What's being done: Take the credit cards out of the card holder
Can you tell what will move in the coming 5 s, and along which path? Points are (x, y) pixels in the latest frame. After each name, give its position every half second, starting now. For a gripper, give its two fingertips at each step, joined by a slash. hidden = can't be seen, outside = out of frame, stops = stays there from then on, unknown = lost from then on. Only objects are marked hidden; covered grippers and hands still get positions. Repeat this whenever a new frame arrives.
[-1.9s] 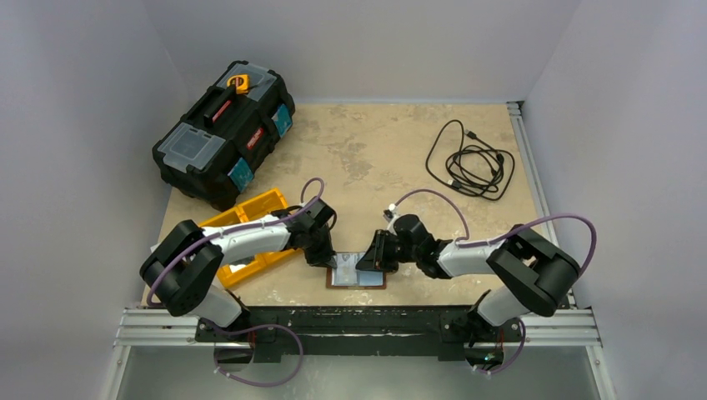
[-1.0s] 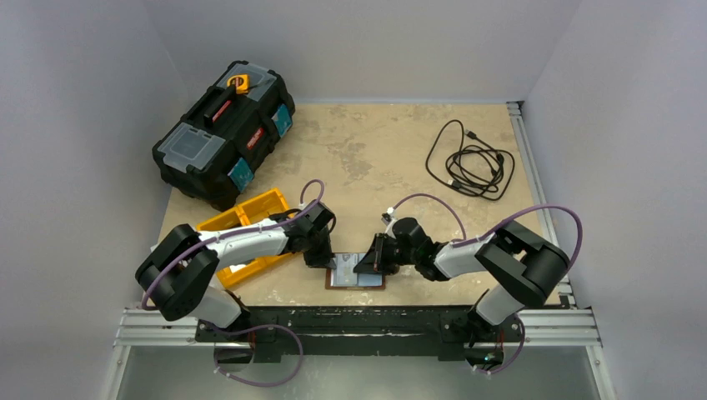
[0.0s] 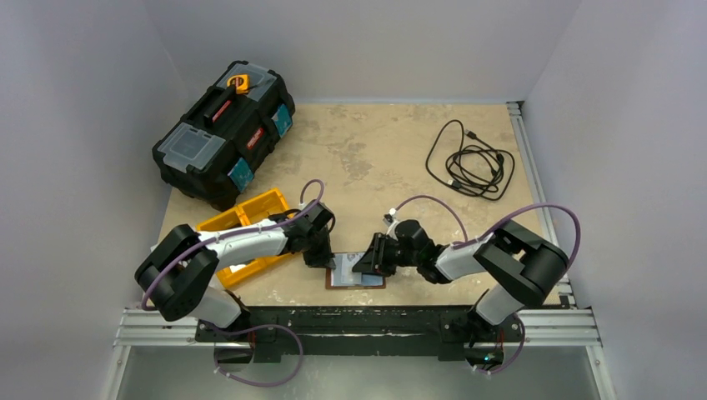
silver credit card: (350, 267) (357, 263) (363, 258) (360, 249) (341, 232) (336, 228) (307, 225) hidden hidden (201, 275) (201, 275)
robot's left gripper: (333, 267)/(333, 267) (334, 266)/(334, 266) (331, 265)/(331, 265) (319, 249)/(340, 248) (319, 234)/(335, 231) (334, 234)/(336, 234) (314, 232)/(314, 232) (237, 250)/(237, 250) (197, 256)/(197, 256) (179, 266)/(203, 249) (207, 249)/(235, 226)
robot's right gripper: (353, 270)/(357, 272) (363, 268)/(363, 268) (369, 264)/(369, 264) (366, 248)/(366, 248) (346, 233)/(346, 233) (341, 232)/(341, 232) (341, 229)/(355, 234) (345, 231)/(363, 233) (345, 233)/(364, 234) (345, 236)/(364, 237) (346, 238)/(368, 239)

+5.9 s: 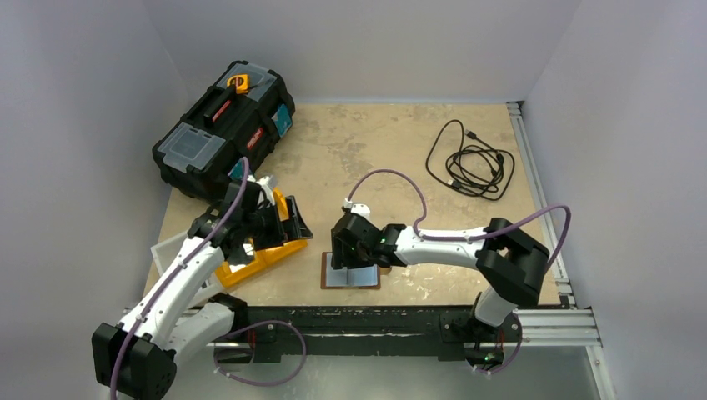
robot's left gripper: (285, 241)/(311, 235) (292, 249)/(319, 242) (307, 263)/(324, 259) (324, 269)/(332, 267) (329, 271)/(329, 271) (332, 268)/(332, 268) (353, 271)/(361, 270) (353, 264)/(368, 262) (306, 251)/(321, 246) (300, 253)/(315, 248) (303, 258)/(316, 254)
robot's right gripper: (333, 263)/(348, 262) (339, 265)/(344, 265) (342, 266)/(342, 266) (339, 265)/(339, 265) (339, 265)/(339, 265) (337, 253)/(353, 252) (370, 245)/(388, 247) (374, 248)/(389, 250) (337, 260)/(352, 258) (333, 268)/(345, 266) (336, 267)/(339, 266)

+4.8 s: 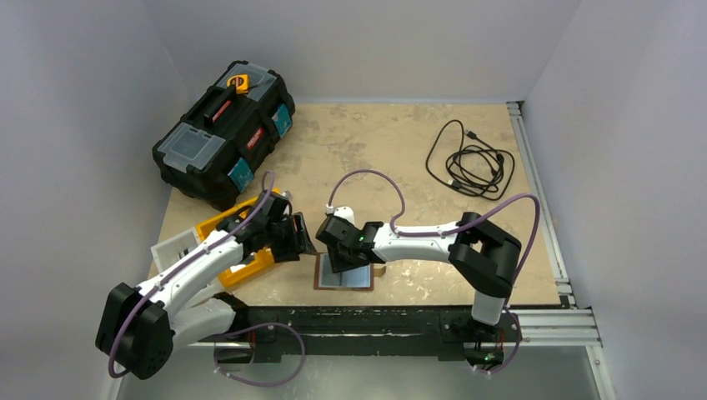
robot's left gripper: (301, 257)/(315, 252) (309, 264)/(321, 260) (317, 267)/(328, 264) (312, 270)/(323, 266) (315, 270)/(325, 267) (321, 271)/(323, 271) (323, 270)/(324, 270) (330, 269)/(335, 268) (347, 270)/(360, 268) (327, 264)/(334, 262) (329, 266)/(334, 264)
robot's right gripper: (335, 267)/(342, 266) (336, 266)/(336, 266) (334, 265)/(334, 265) (334, 265)/(334, 265) (334, 265)/(334, 265) (334, 265)/(334, 265) (333, 265)/(339, 264) (350, 252)/(362, 251) (362, 257)/(374, 256) (354, 262)/(360, 261) (357, 265)/(358, 265)

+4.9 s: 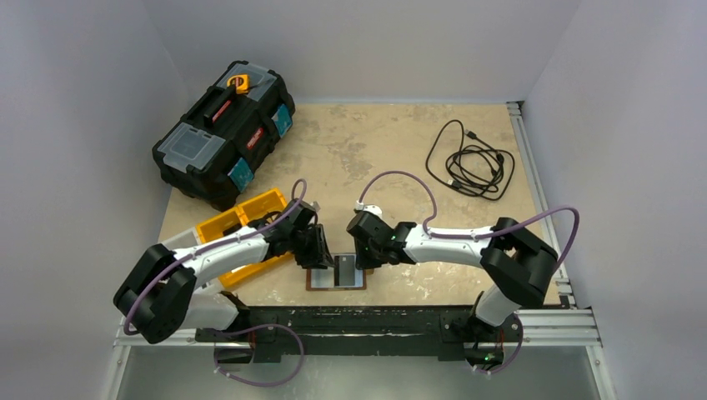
black credit card: (345, 271) (345, 271) (345, 271) (339, 271) (334, 271) (333, 270) (335, 270) (336, 270) (328, 271) (320, 273) (304, 269)
robot's left gripper: (328, 266)/(333, 264) (332, 268)/(337, 267) (337, 268)/(337, 268) (332, 268)/(332, 268) (325, 268)/(325, 268) (319, 272)/(322, 272) (325, 272)/(328, 271) (328, 271)/(328, 271) (318, 272)/(318, 272) (312, 273)/(312, 273) (302, 267)/(302, 267)

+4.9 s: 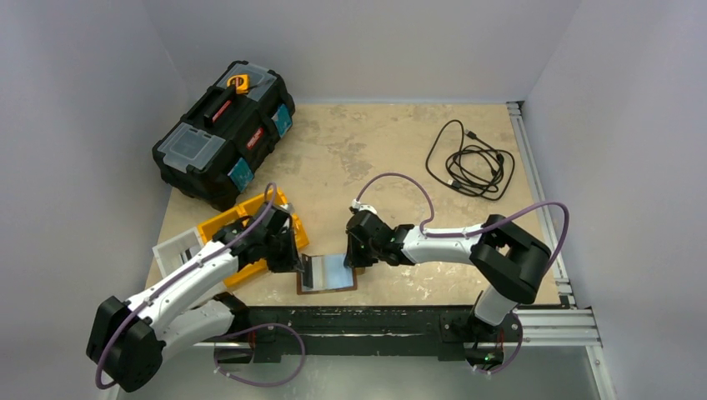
black credit card: (307, 271) (279, 259) (255, 253) (236, 250) stops
robot's left gripper: (303, 269)/(303, 269) (281, 253)/(281, 253) (236, 241)/(236, 241) (222, 235)/(232, 231) (239, 231)/(256, 225) (261, 229)/(278, 223) (261, 229)/(278, 223) (277, 248)/(290, 243) (305, 267)/(309, 266) (317, 264)/(317, 264) (327, 263)/(327, 263)
robot's right gripper: (346, 263)/(346, 263) (344, 253)/(352, 252) (334, 246)/(359, 241) (336, 243)/(361, 239) (333, 254)/(357, 248) (306, 272)/(325, 264) (310, 277)/(327, 269) (323, 272)/(326, 271) (326, 272)/(327, 272) (333, 276)/(334, 276) (329, 273)/(338, 270)

